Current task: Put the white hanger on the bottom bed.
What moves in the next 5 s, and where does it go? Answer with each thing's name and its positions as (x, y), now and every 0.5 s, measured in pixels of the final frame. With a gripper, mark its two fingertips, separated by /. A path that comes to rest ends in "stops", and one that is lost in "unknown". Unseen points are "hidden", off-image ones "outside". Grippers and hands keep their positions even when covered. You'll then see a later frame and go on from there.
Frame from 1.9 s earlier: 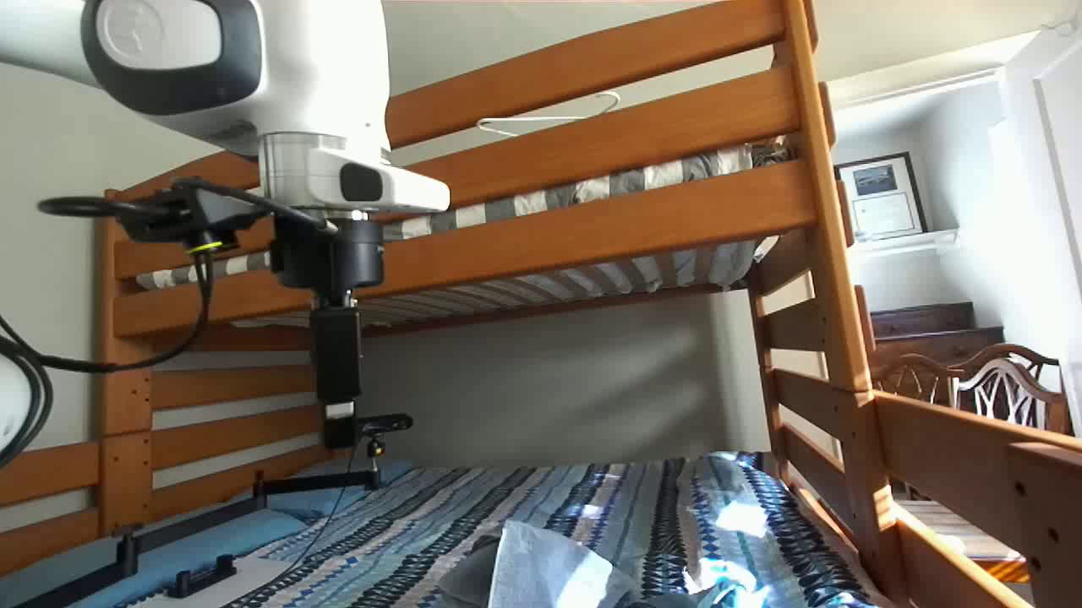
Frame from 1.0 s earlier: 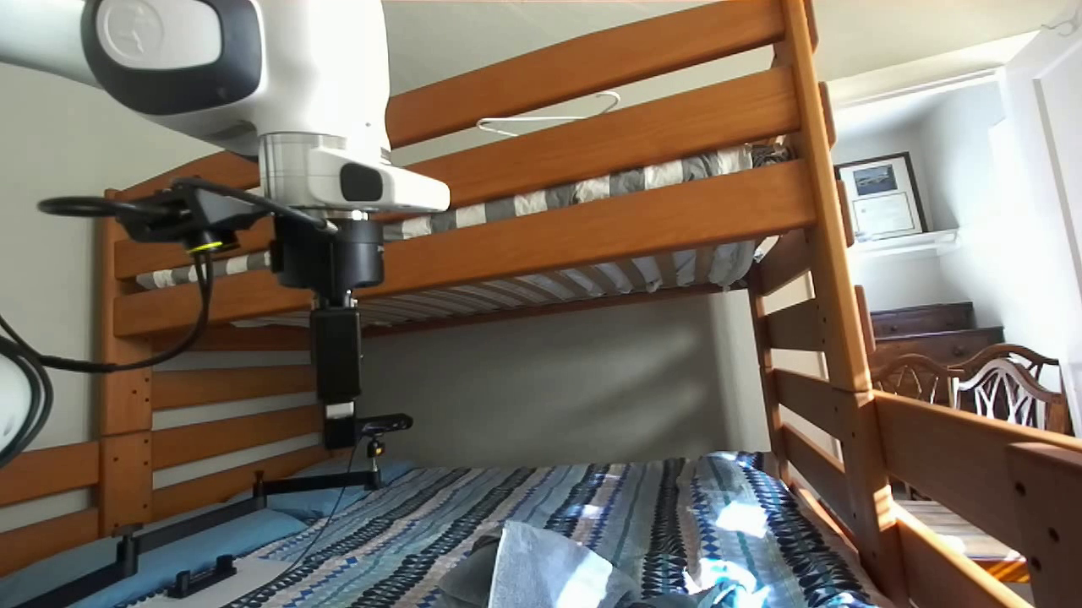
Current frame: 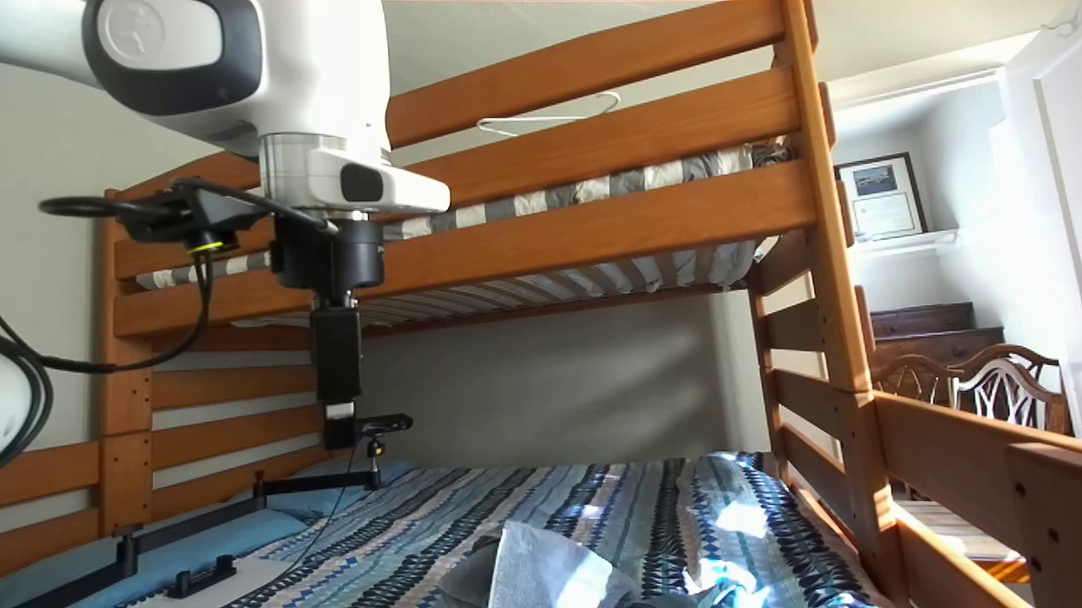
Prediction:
gripper: (340, 446)/(339, 408) (340, 446)/(339, 408) (340, 446)/(339, 408) (340, 446)/(339, 408) (340, 447)/(339, 409) (340, 447)/(339, 409) (340, 447)/(339, 409) (340, 447)/(339, 409) (355, 435)/(348, 400) (439, 310)/(409, 303) (504, 237)/(470, 240)

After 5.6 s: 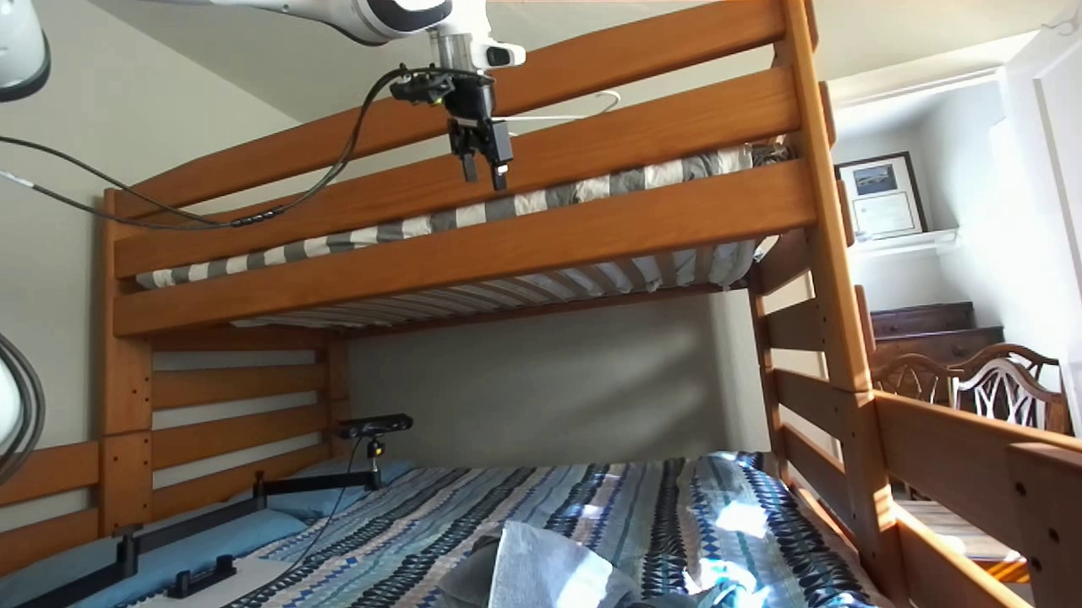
gripper: (503, 190)/(477, 183) (505, 190)/(479, 183) (485, 180)/(460, 166) (504, 157)/(481, 137) (510, 147)/(490, 122) (510, 152)/(492, 127) (496, 152)/(480, 125) (496, 130)/(481, 99) (506, 139)/(494, 111) (507, 128)/(502, 117) (506, 118)/(504, 116)

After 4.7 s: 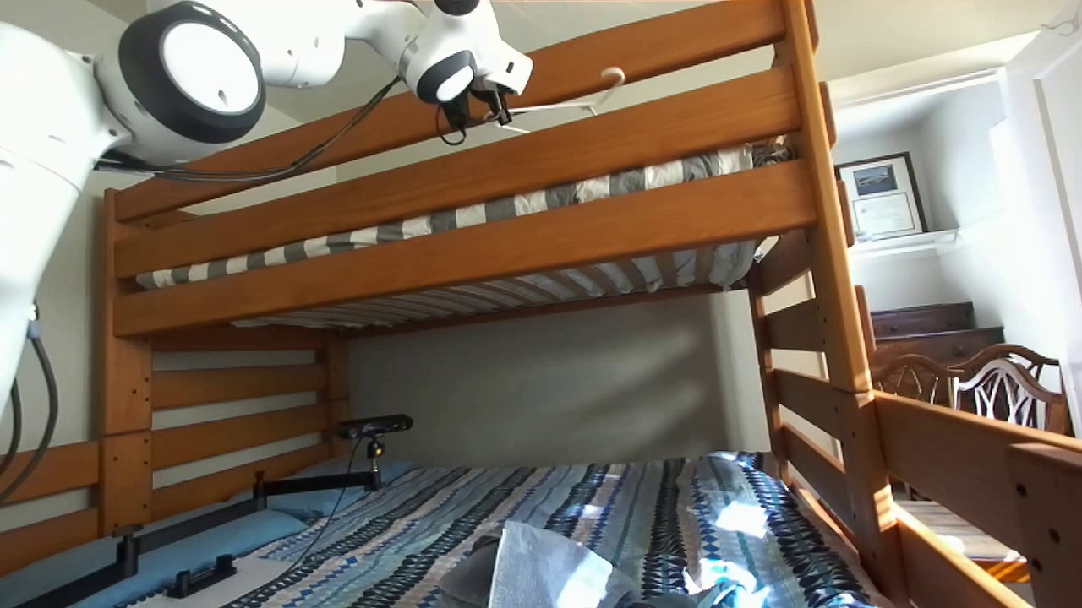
white hanger: (563, 122) (562, 117) (569, 101) (576, 71) (572, 44) (577, 34) (588, 59) (590, 112) (592, 165) (579, 196) (578, 203)
gripper: (506, 121)/(504, 116) (505, 117)/(504, 114) (509, 96)/(508, 93) (507, 71)/(506, 68) (498, 46)/(497, 44) (491, 37)/(490, 34) (500, 63)/(499, 60) (502, 101)/(502, 98) (498, 154)/(498, 152) (494, 189)/(493, 186) (494, 198)/(493, 195)

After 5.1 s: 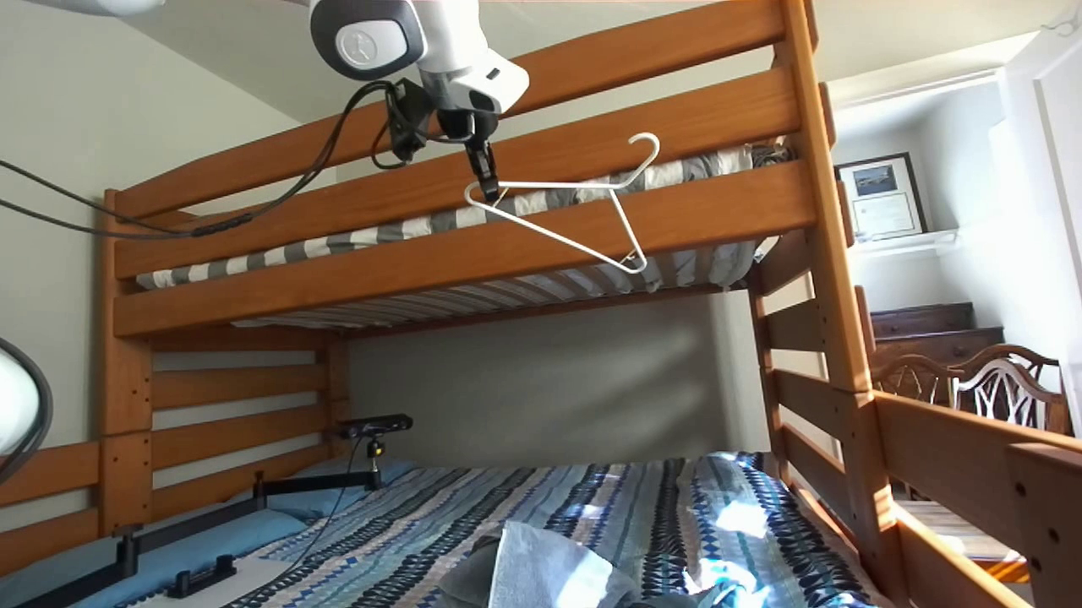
white hanger: (578, 204) (599, 243) (612, 289) (615, 316) (619, 344) (622, 375) (620, 435) (622, 489) (625, 531) (627, 566) (629, 571)
gripper: (496, 200)/(495, 198) (521, 235)/(521, 232) (532, 280)/(532, 277) (533, 316)/(533, 312) (534, 324)/(534, 320) (545, 372)/(545, 368) (535, 426)/(535, 422) (542, 470)/(542, 466) (548, 520)/(548, 515) (543, 542)/(544, 537) (539, 556)/(539, 550)

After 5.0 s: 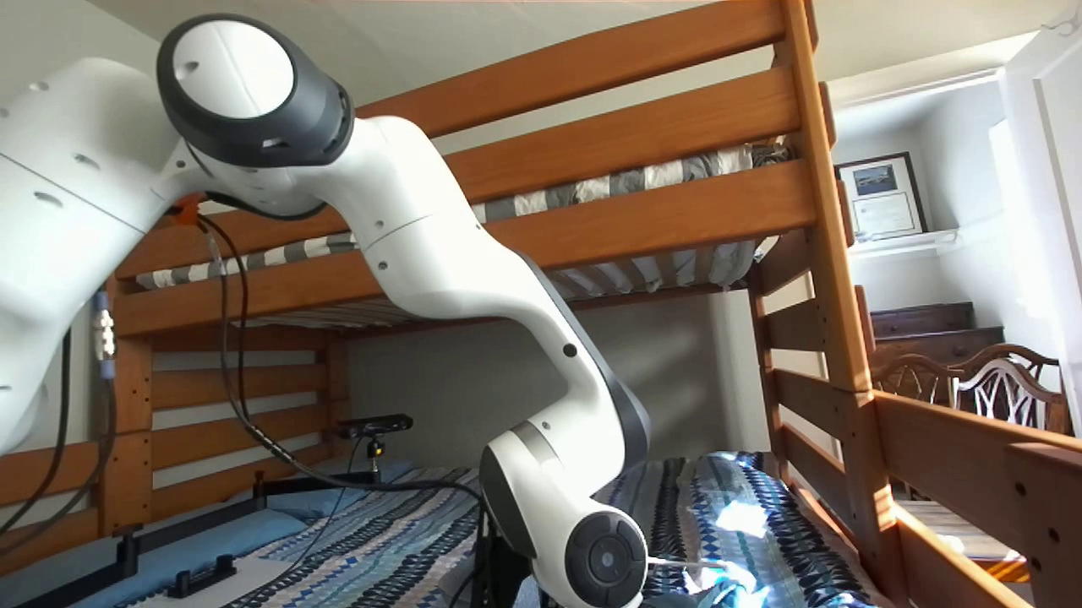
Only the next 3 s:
white hanger: (629, 571) (626, 597) stops
gripper: (539, 556)/(539, 550) (548, 571)/(546, 530) (561, 579)/(552, 513) (568, 517)/(546, 466) (573, 453)/(538, 423) (584, 420)/(543, 405) (584, 421)/(542, 406)

